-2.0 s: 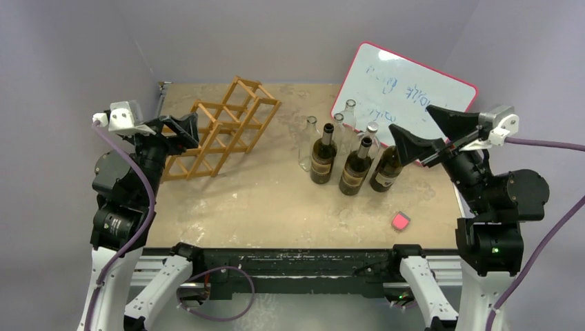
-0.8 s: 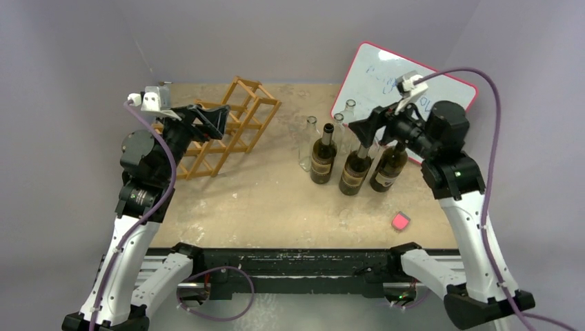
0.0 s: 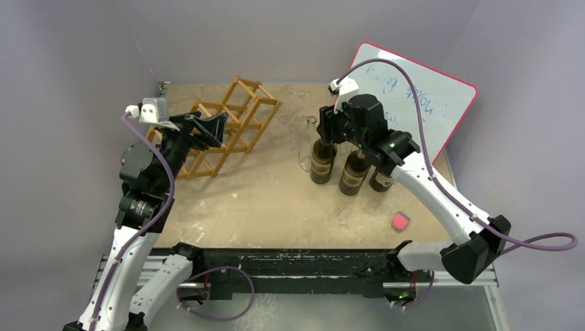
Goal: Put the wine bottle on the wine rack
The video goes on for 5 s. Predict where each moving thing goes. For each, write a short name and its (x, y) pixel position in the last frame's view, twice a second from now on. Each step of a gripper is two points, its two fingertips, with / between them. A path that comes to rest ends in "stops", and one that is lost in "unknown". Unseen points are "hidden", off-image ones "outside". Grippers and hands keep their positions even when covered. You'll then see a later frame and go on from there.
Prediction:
dark wine bottle: (323, 158) (323, 158) (320, 160) (309, 165) (299, 170) (293, 168) (287, 167) (281, 162) (278, 156) (275, 150) (277, 151)
robot's left gripper: (200, 111)/(225, 113) (197, 112)/(222, 112) (206, 113)/(230, 114) (264, 141)/(280, 149) (282, 167)/(295, 185) (288, 166)/(297, 189) (291, 160)/(299, 181) (278, 154)/(283, 177) (271, 134)/(273, 157) (274, 132)/(273, 154) (279, 134)/(276, 155)
robot's right gripper: (317, 129)/(332, 123) (315, 133)/(328, 127) (316, 135)/(323, 131) (310, 139)/(316, 135) (304, 140)/(310, 136) (298, 139)/(304, 135) (296, 138)/(301, 133) (297, 133)/(312, 118) (300, 153)/(316, 139) (302, 164)/(314, 152) (297, 171)/(307, 161)

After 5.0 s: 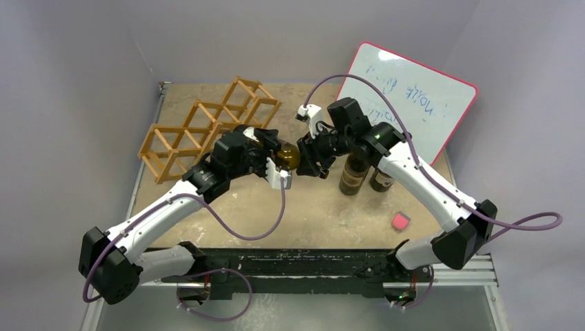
dark wine bottle: (277, 151) (278, 152) (278, 151) (284, 134) (283, 142) (276, 155) (275, 159) (272, 158) (268, 157) (266, 153) (259, 147)
robot's left gripper: (279, 134)/(276, 155) (279, 133)/(276, 154) (277, 131)/(275, 153) (263, 130)/(268, 159) (207, 104)/(243, 115) (182, 108)/(214, 100) (145, 124)/(168, 107) (146, 146)/(165, 133) (157, 143)/(163, 138) (168, 143)/(171, 140) (172, 141)/(176, 139)
robot's right gripper: (297, 171)/(306, 161) (298, 172)/(302, 168) (299, 171)/(303, 166) (306, 162)/(312, 157) (304, 170)/(310, 166) (295, 184)/(300, 180) (292, 187)/(298, 183) (286, 184)/(292, 181) (283, 185)/(289, 181) (279, 179)/(285, 176) (269, 172)/(275, 170)

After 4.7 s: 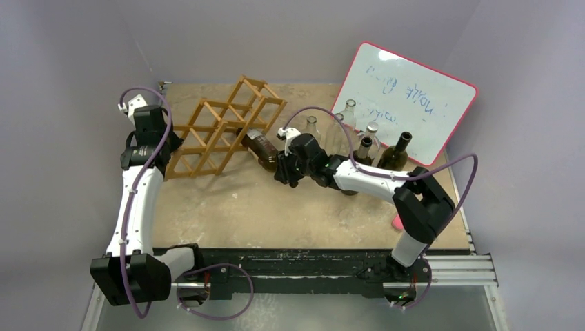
dark wine bottle: (262, 150) (256, 144) (249, 139) (245, 134) (244, 132) (244, 132) (244, 132) (245, 132) (247, 131) (253, 128) (256, 126)
wooden wine rack: (217, 129) (218, 129) (220, 129) (220, 129) (220, 129) (220, 129) (220, 129) (221, 129) (223, 128) (229, 125) (231, 123)
robot's left gripper: (171, 142)/(174, 139) (173, 141)/(176, 138) (173, 140)/(177, 138) (173, 140)/(177, 138) (175, 143)/(180, 140) (174, 147)/(183, 141) (165, 146)/(182, 136) (167, 144)/(173, 140) (176, 137)/(177, 136) (183, 131)/(186, 129) (169, 129)/(182, 119)
robot's right gripper: (275, 177)/(281, 174) (264, 169)/(271, 167) (258, 163)/(264, 161) (254, 159)/(260, 157) (248, 153)/(259, 150) (244, 148)/(261, 142) (241, 126)/(259, 118) (258, 131)/(276, 122) (266, 133)/(284, 125) (287, 125)/(309, 121) (295, 125)/(317, 123)

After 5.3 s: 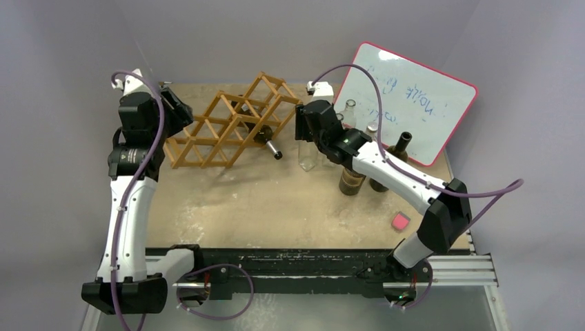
clear glass bottle: (309, 147) (307, 145) (305, 152) (299, 163) (298, 175) (296, 178) (286, 167) (277, 159) stops
robot's left gripper: (174, 117)/(189, 108) (206, 115)/(223, 113) (243, 130)/(258, 134) (274, 152)/(285, 166) (287, 171)/(293, 193) (292, 178)/(294, 197) (285, 168)/(289, 185) (267, 146)/(271, 165) (264, 148)/(265, 166) stops
robot's right gripper: (298, 126)/(315, 124) (304, 122)/(312, 121) (309, 121)/(318, 119) (304, 143)/(311, 139) (303, 153)/(309, 147) (300, 158)/(305, 151) (299, 160)/(308, 147) (303, 146)/(321, 128) (284, 165)/(299, 147) (279, 174)/(289, 162) (279, 172)/(288, 162)

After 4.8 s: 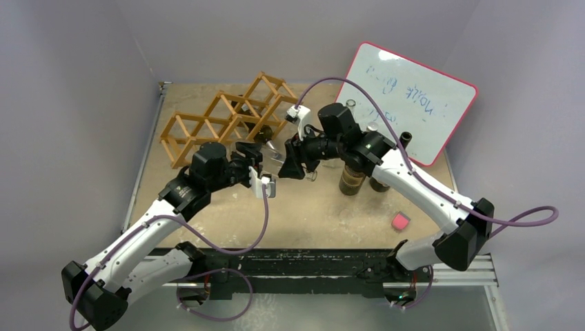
clear glass bottle: (275, 160) (280, 150) (285, 150) (259, 167) (243, 172) (233, 168) (226, 163) (218, 157) (215, 151) stops
robot's left gripper: (262, 147)/(263, 164) (259, 140)/(261, 163) (241, 124)/(256, 151) (193, 93)/(231, 100) (194, 102)/(230, 101) (180, 105)/(218, 103) (178, 117)/(215, 117) (177, 124)/(214, 124) (177, 125)/(215, 126) (167, 127)/(203, 118) (167, 132)/(202, 121)
robot's right gripper: (280, 173)/(288, 163) (287, 165)/(297, 155) (293, 166)/(305, 157) (271, 183)/(282, 174) (253, 195)/(266, 188) (241, 184)/(255, 179) (232, 178)/(246, 172) (222, 173)/(235, 167) (216, 165)/(229, 161) stops

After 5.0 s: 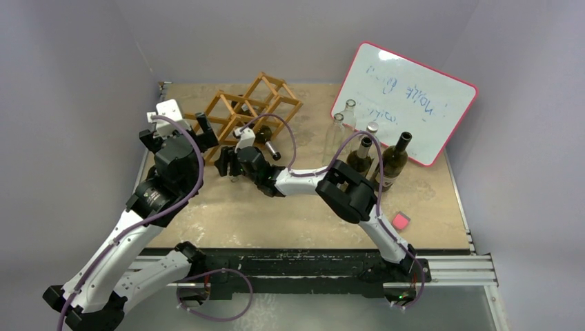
dark wine bottle: (356, 170) (356, 170) (356, 170) (356, 170) (356, 170) (356, 170) (354, 169) (340, 172) (308, 174) (300, 178) (299, 180)
robot's left gripper: (167, 132)/(202, 121) (172, 131)/(207, 121) (163, 132)/(195, 114) (194, 129)/(227, 123) (217, 127)/(247, 128) (227, 126)/(256, 128) (227, 126)/(256, 128) (257, 145)/(279, 156) (276, 159)/(293, 173) (288, 172)/(300, 189) (298, 179)/(306, 198)
robot's right gripper: (216, 162)/(231, 158) (218, 156)/(239, 151) (237, 130)/(259, 127) (297, 110)/(324, 110) (355, 137)/(383, 144) (360, 139)/(381, 145) (359, 140)/(368, 141) (341, 143)/(350, 142) (311, 142)/(318, 139) (303, 148)/(309, 145) (305, 142)/(311, 138)

